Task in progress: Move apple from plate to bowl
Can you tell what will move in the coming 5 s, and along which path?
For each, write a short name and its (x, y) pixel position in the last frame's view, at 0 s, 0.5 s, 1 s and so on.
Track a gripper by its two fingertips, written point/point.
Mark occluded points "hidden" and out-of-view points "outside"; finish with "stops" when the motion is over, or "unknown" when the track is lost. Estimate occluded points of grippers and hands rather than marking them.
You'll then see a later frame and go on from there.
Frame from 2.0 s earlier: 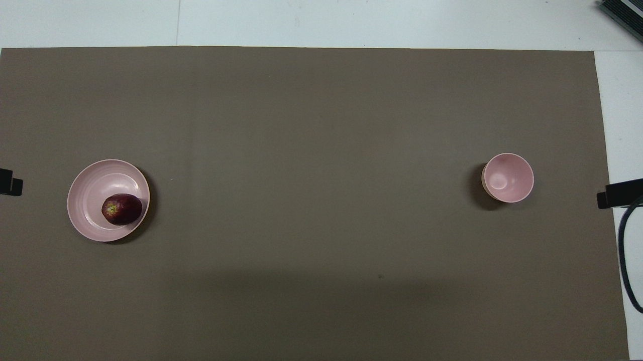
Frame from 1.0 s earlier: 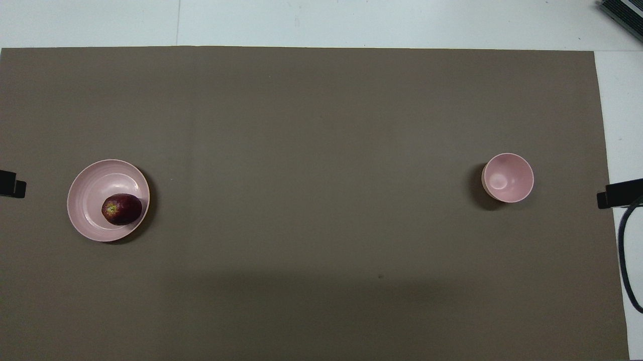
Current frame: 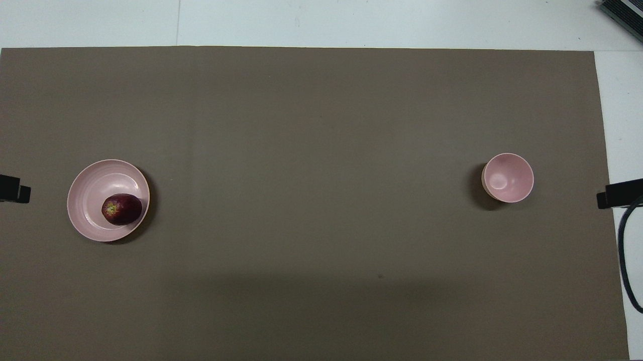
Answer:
dark red apple: (122, 209) (122, 209) (122, 209) (122, 209) (122, 209) (122, 208) (118, 197) (151, 195) (221, 190) (285, 186) (335, 190)
robot's left gripper: (23, 195)/outside (61, 191)/(2, 191) (104, 190)/(57, 190) (119, 200)/(77, 200) (130, 206)/(93, 207) (128, 206)/(100, 206) (124, 196)/(96, 195) (152, 192)/(126, 194) (221, 185)/(201, 192) (285, 177)/(268, 188) (342, 187)/(324, 197)
robot's right gripper: outside/(603, 201) outside/(602, 201) outside/(602, 201) outside/(602, 201) outside/(602, 201) outside/(602, 201) outside/(602, 201) outside/(602, 201) (625, 203)/(572, 201) (556, 200)/(515, 187) (490, 200)/(463, 165)

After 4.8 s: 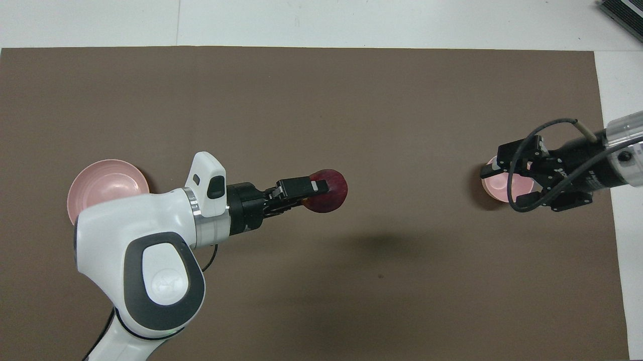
dark red apple: (325, 191) (354, 189) (363, 190) (367, 190) (366, 189) (364, 187) (364, 187) (363, 187) (363, 187) (365, 185) (390, 181)
robot's left gripper: (325, 185)/(307, 197) (357, 185)/(337, 196) (367, 188)/(346, 198) (368, 188)/(347, 198) (369, 188)/(348, 198) (365, 184)/(345, 195) (366, 184)/(345, 196) (365, 184)/(345, 196) (365, 184)/(344, 195) (365, 182)/(337, 198) (350, 170)/(325, 188)
robot's right gripper: (512, 201)/(480, 173) (463, 197)/(441, 156) (430, 199)/(409, 154) (408, 206)/(384, 164) (394, 201)/(371, 158) (380, 200)/(358, 157) (372, 205)/(348, 163) (370, 206)/(347, 167) (368, 205)/(348, 171) (368, 205)/(348, 171) (388, 198)/(368, 164)

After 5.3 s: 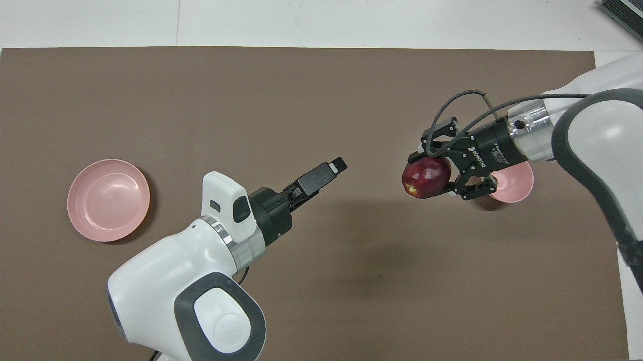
dark red apple: (427, 176) (496, 172) (513, 174) (512, 174) (509, 174) (507, 173) (506, 174) (505, 176) stops
robot's left gripper: (339, 163)/(315, 182) (320, 162)/(293, 177) (291, 185)/(258, 192) (208, 194)/(166, 192) (113, 164)/(57, 163) (39, 180)/outside (25, 181)/outside (18, 185)/outside (10, 187)/outside stops
robot's right gripper: (433, 190)/(411, 161) (505, 174)/(476, 161) (524, 171)/(495, 168) (524, 172)/(495, 171) (521, 171)/(493, 170) (520, 170)/(492, 169) (519, 170)/(491, 169) (517, 175)/(489, 174) (518, 177)/(490, 175) (519, 178)/(491, 177) (523, 176)/(489, 174)

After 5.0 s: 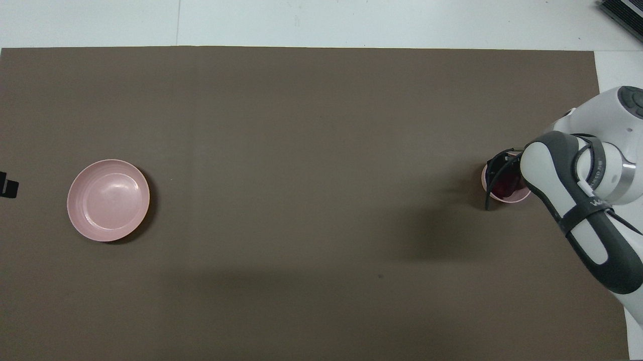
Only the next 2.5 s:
robot's right gripper: (523, 177)/(489, 175) (539, 161)/(501, 161) (569, 162)/(523, 161) (629, 177)/(572, 175) outside/(585, 185) outside/(600, 198)

